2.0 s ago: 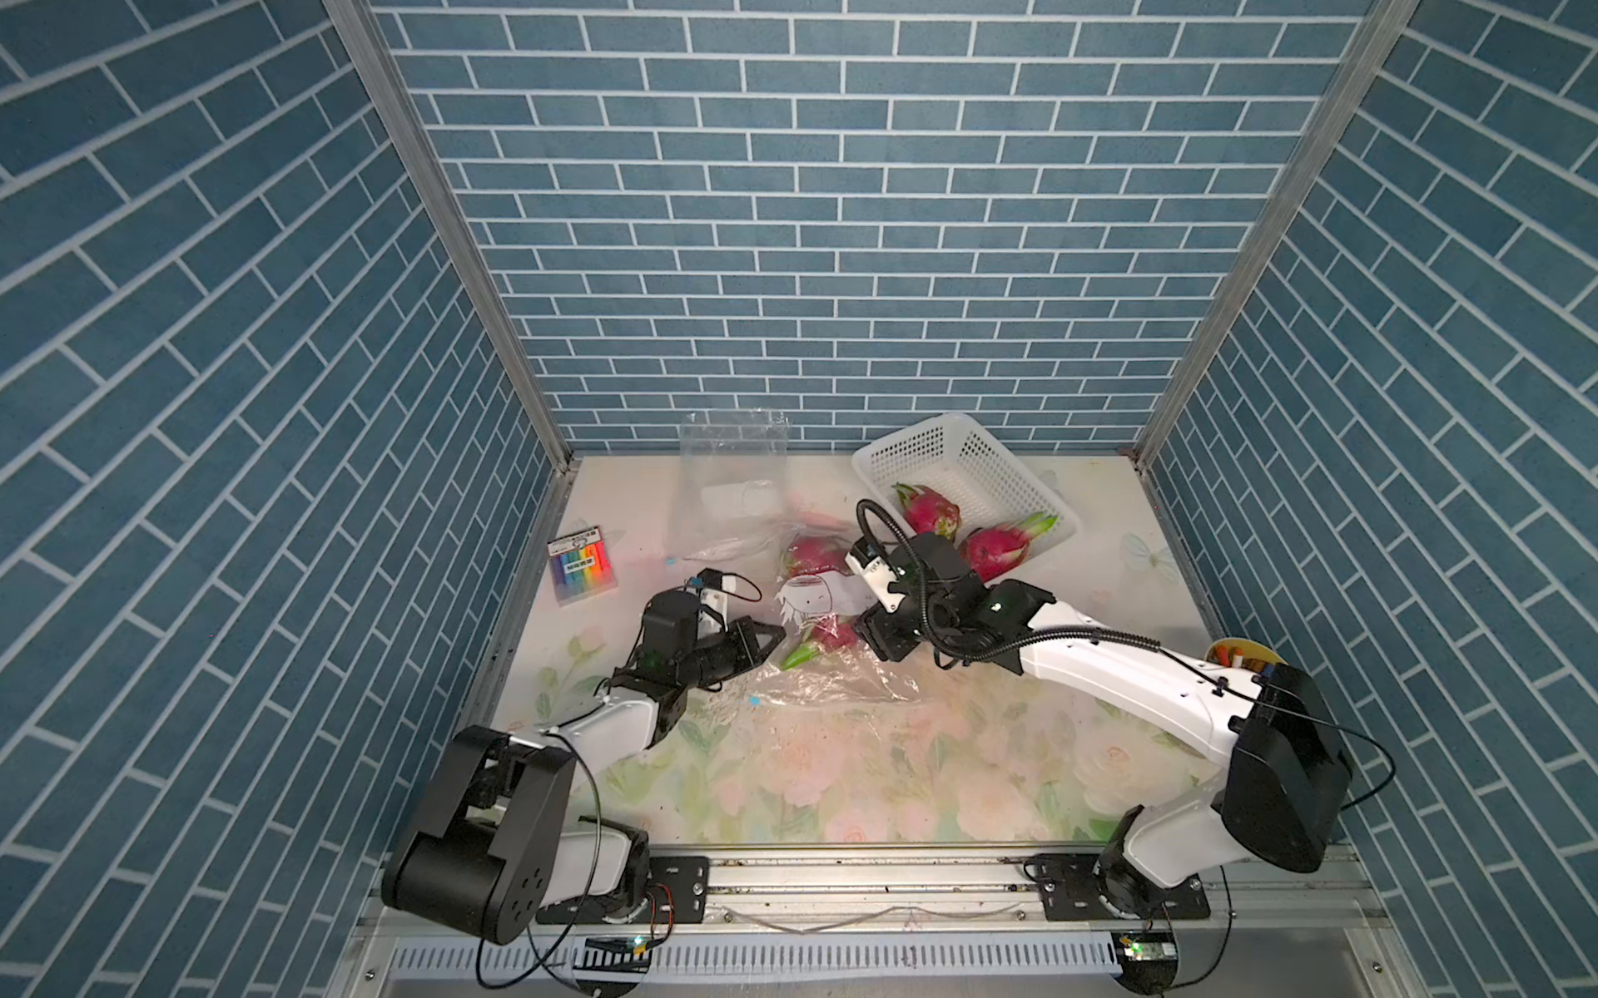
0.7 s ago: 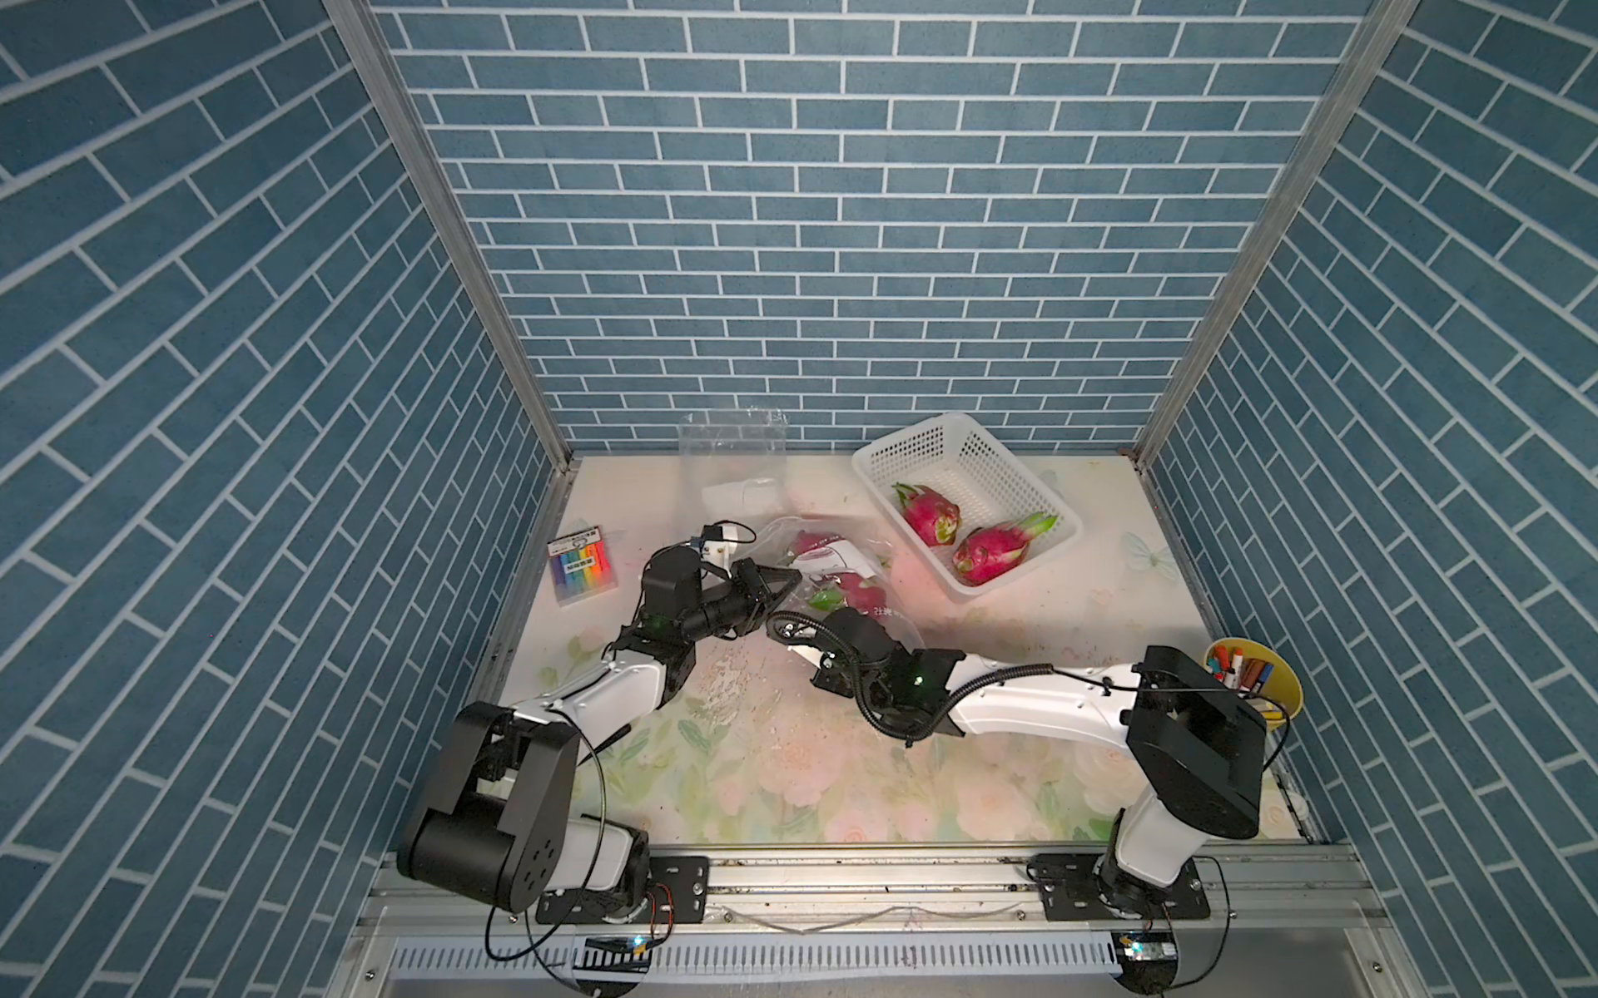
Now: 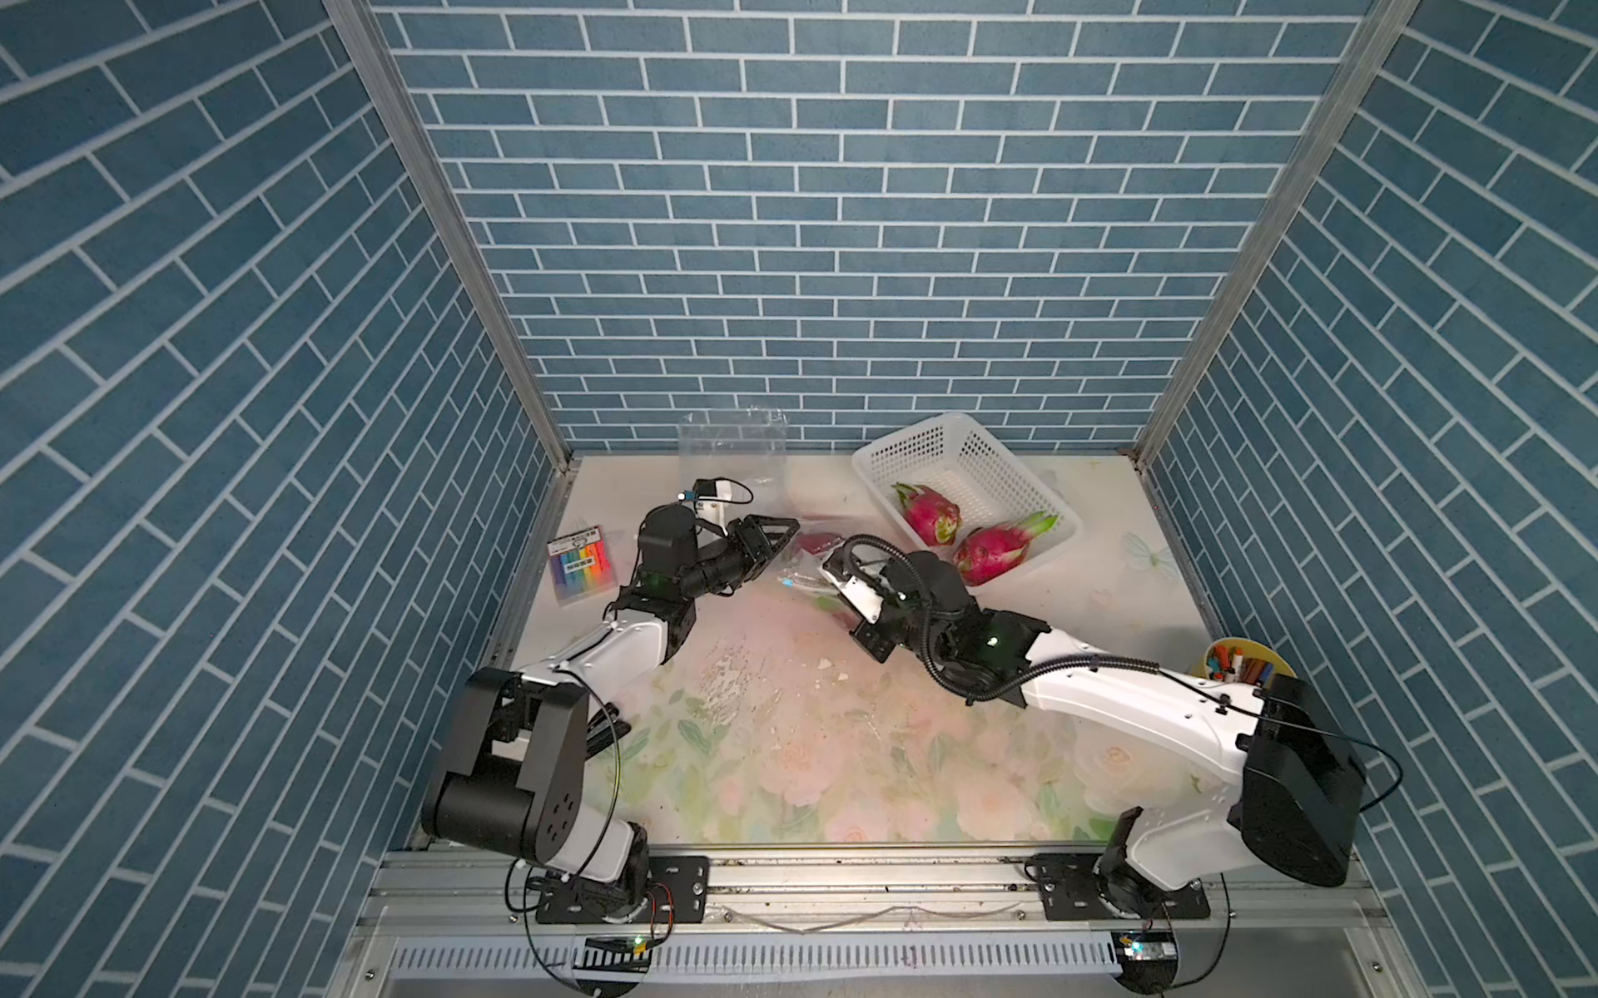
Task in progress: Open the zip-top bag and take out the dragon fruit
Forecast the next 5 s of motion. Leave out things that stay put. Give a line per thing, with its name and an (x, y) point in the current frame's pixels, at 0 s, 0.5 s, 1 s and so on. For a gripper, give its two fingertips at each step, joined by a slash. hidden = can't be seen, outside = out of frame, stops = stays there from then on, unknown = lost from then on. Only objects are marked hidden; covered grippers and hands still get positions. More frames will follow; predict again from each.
clear zip-top bag: (826, 559) (846, 569) (864, 569) stops
pink dragon fruit: (842, 579) (859, 586) (869, 589) (869, 589) (873, 589) stops
pink dragon fruit: (816, 549) (816, 556) (829, 576) stops
robot's left gripper: (787, 536)/(797, 524) (760, 515)/(788, 523) (816, 510)/(833, 540) (845, 527)/(849, 536) (853, 532)/(854, 532) (865, 538)/(865, 538) (865, 539)/(865, 539) (858, 530)/(864, 547) (856, 525)/(859, 537) (865, 529)/(867, 535) (873, 535)/(873, 535)
robot's right gripper: (841, 597)/(841, 596) (873, 556)/(874, 556) (885, 544)/(885, 544) (887, 541)/(888, 541) (885, 536)/(891, 531) (853, 522)/(868, 508) (854, 526)/(857, 523) (863, 528)/(866, 525) stops

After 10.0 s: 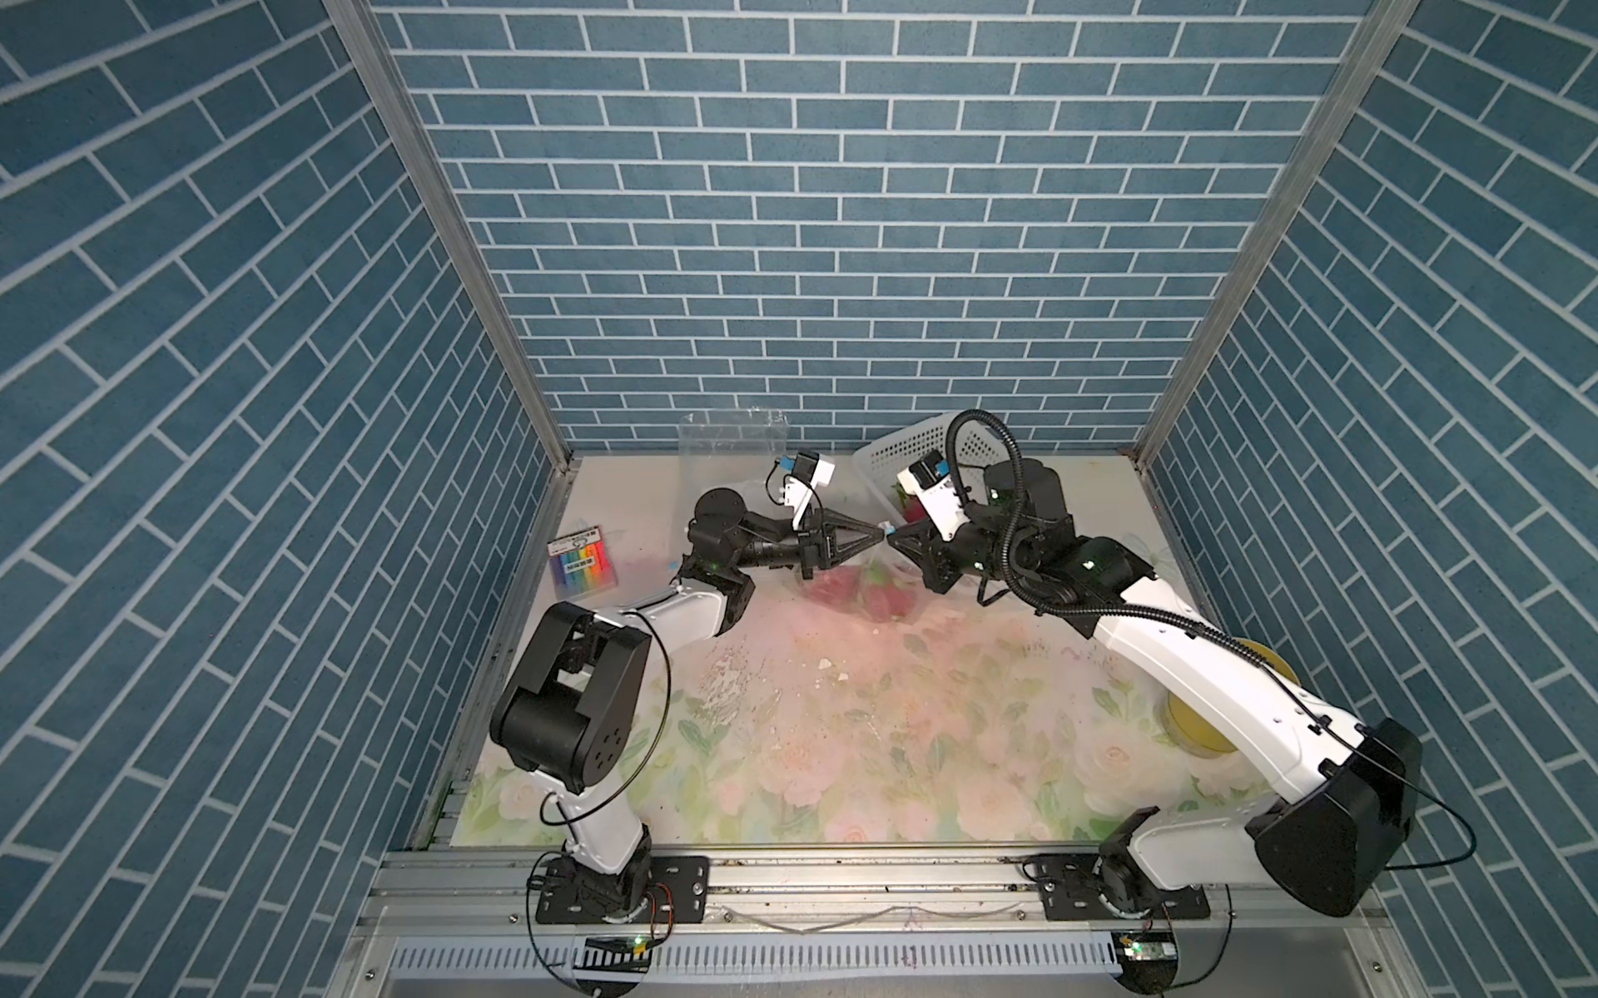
pink dragon fruit: (886, 594) (886, 596) (884, 601) (884, 609) (881, 604) (881, 602) (883, 598) (873, 590) (861, 584) stops
robot's left gripper: (880, 532)/(880, 532) (880, 534)/(880, 534) (874, 525)/(875, 531) (888, 522)/(889, 534) (896, 535)/(897, 539) (898, 538)/(898, 538) (890, 528)/(890, 528) (867, 500)/(867, 500) (834, 462)/(834, 462) stops
robot's right gripper: (891, 539)/(894, 537) (892, 542)/(895, 540) (895, 549)/(898, 546) (895, 558)/(898, 556) (898, 555)/(901, 552) (900, 554)/(903, 552) (898, 549)/(901, 546) (902, 545)/(904, 543) (923, 567)/(926, 564) (946, 601)/(949, 599) (942, 606)/(951, 601)

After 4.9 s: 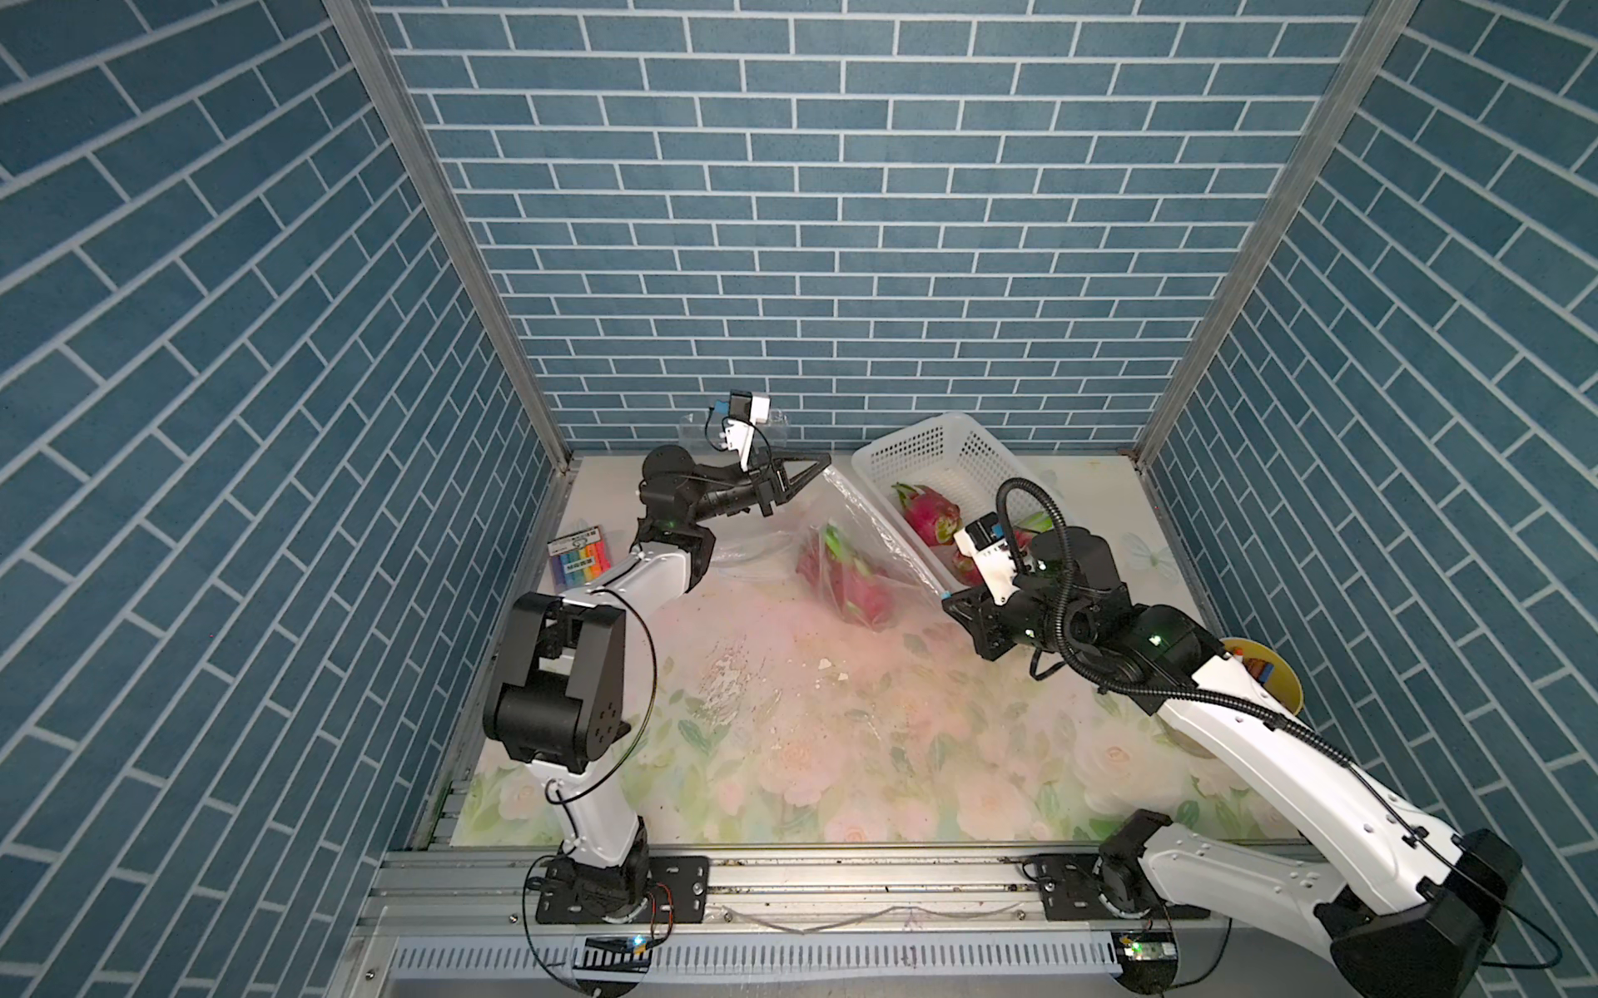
clear zip-top bag: (861, 546) (861, 562) (853, 563) (842, 563) (820, 581) (810, 591) (797, 598) (791, 606) (842, 602) stops
pink dragon fruit: (854, 584) (856, 595) (850, 599) (843, 602) (826, 613) (816, 620) (804, 625) (796, 631) (832, 616) stops
pink dragon fruit: (824, 566) (831, 571) (840, 579) (849, 589) (846, 614) (842, 613) (834, 612) (826, 616) (840, 605) stops
robot's left gripper: (826, 457)/(826, 457) (828, 472)/(828, 472) (842, 481)/(842, 481) (835, 452)/(835, 453) (832, 470)/(832, 470) (821, 478)/(821, 478) (803, 510)/(803, 510) (790, 515)/(790, 515) (782, 513)/(784, 513) (787, 565)/(804, 563) (790, 619)/(823, 616)
robot's right gripper: (945, 605)/(950, 602) (913, 552)/(932, 540) (850, 570)/(873, 554) (812, 579)/(841, 555) (819, 574)/(854, 558) (847, 572)/(847, 572) (810, 594)/(856, 578) (798, 610)/(814, 604) (867, 596)/(867, 596) (872, 592)/(872, 592) (867, 582)/(868, 582)

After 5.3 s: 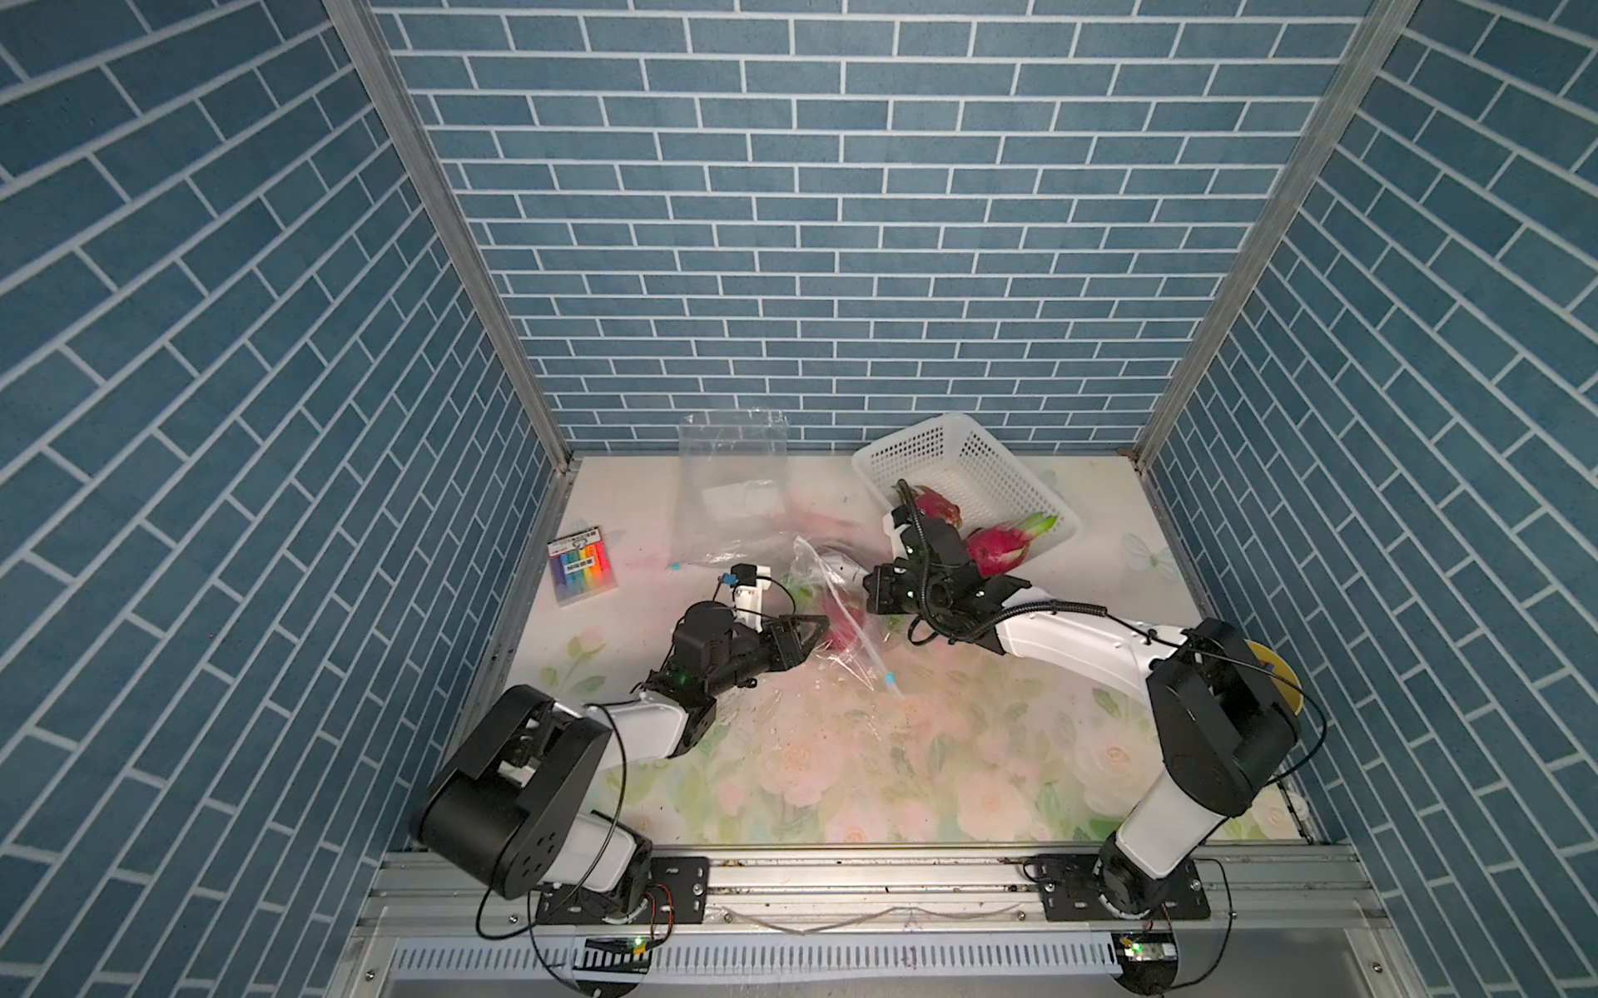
clear zip-top bag: (844, 611) (834, 594) (835, 596) (836, 599) (831, 599) (826, 599) (795, 594) (807, 604) stops
pink dragon fruit: (839, 626) (846, 614) (846, 618) (846, 621) (840, 614) (834, 606) (771, 615) (802, 626) stops
pink dragon fruit: (844, 606) (854, 621) (853, 626) (851, 631) (844, 629) (836, 626) (767, 622) (782, 631) stops
robot's left gripper: (812, 624)/(827, 621) (783, 585)/(784, 585) (797, 582)/(797, 582) (803, 581)/(804, 581) (799, 576)/(799, 576) (782, 564)/(782, 564) (784, 535)/(784, 535) (808, 555)/(808, 555) (819, 555)/(820, 555) stops
robot's right gripper: (864, 582)/(864, 582) (891, 575)/(892, 575) (865, 568)/(900, 568) (818, 578)/(835, 574) (842, 572)/(842, 572) (860, 568)/(860, 568) (846, 568)/(847, 568) (869, 570)/(888, 569) (843, 582)/(854, 581) (832, 579)/(846, 580) (829, 596)/(844, 600)

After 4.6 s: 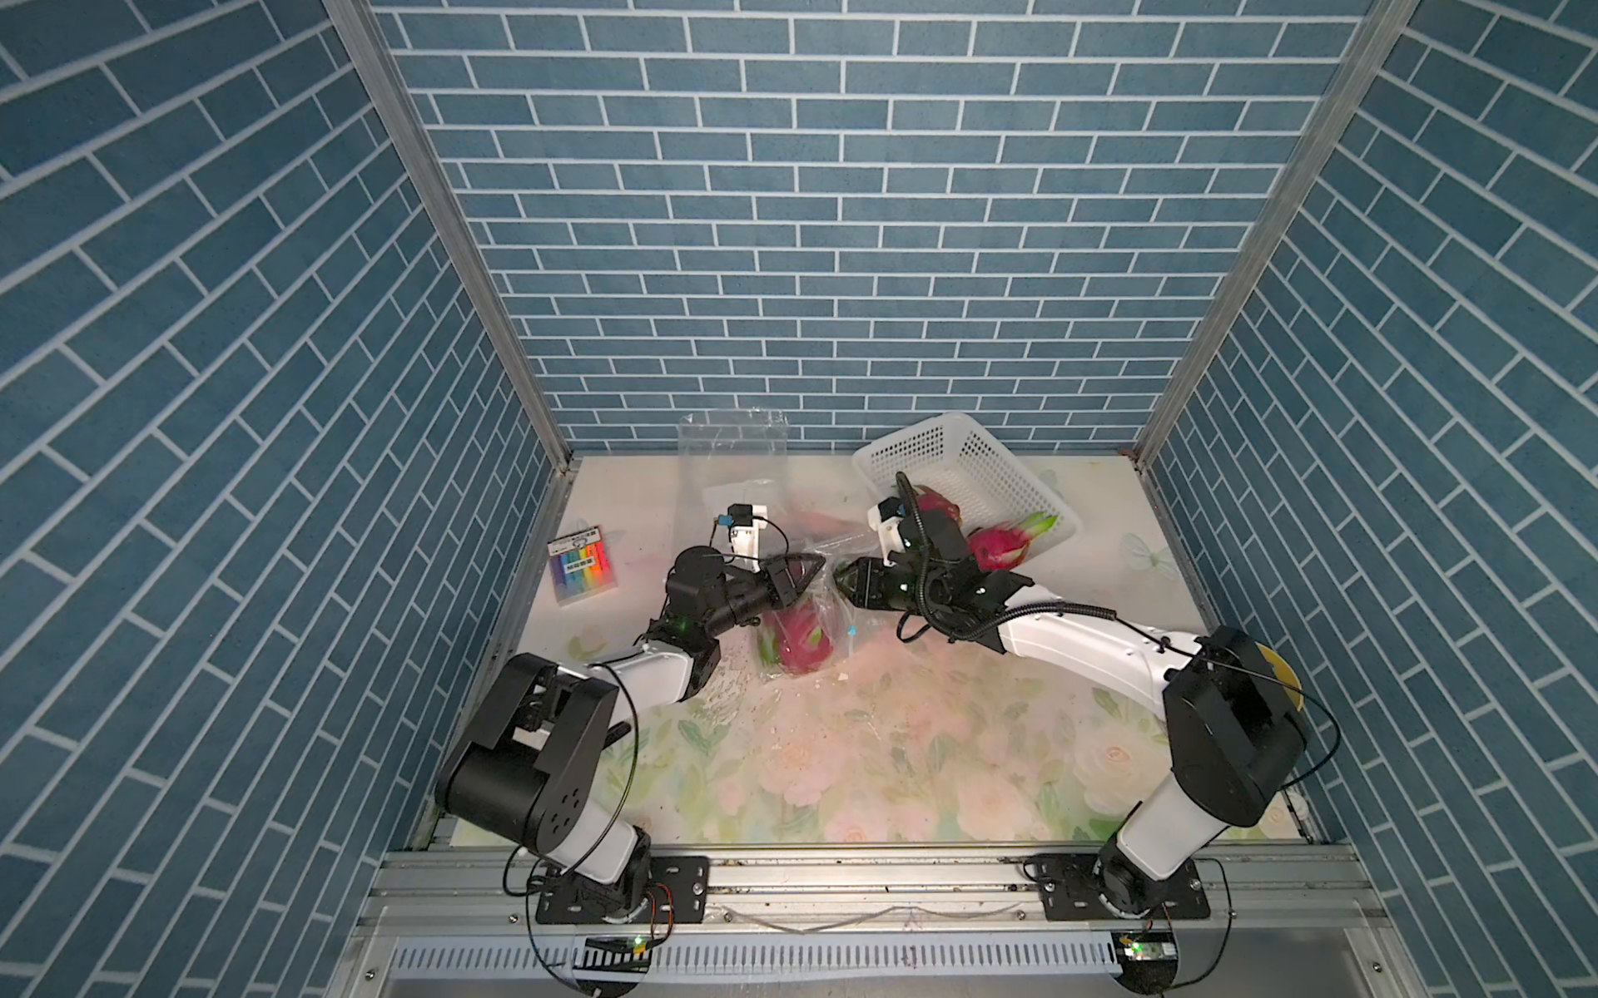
clear zip-top bag: (807, 611) (804, 615) (800, 620) (803, 620) (802, 621) (799, 624) (803, 616) (813, 601) (830, 591) (846, 592) (854, 600)
pink dragon fruit: (804, 634) (802, 636) (794, 640) (797, 640) (800, 640) (797, 641) (808, 635) (828, 621) (854, 604) (869, 573) (867, 542)
pink dragon fruit: (784, 634) (782, 634) (774, 634) (773, 633) (773, 632) (771, 634) (772, 630) (780, 623) (798, 618) (821, 620) (834, 626)
robot's right gripper: (832, 580)/(846, 582) (827, 597)/(842, 601) (818, 611)/(832, 616) (827, 586)/(848, 595) (821, 600)/(839, 610) (815, 596)/(822, 600) (833, 594)/(834, 594) (855, 580)/(856, 580) (870, 572)/(871, 572) (872, 555)/(873, 555) (875, 520)/(875, 519)

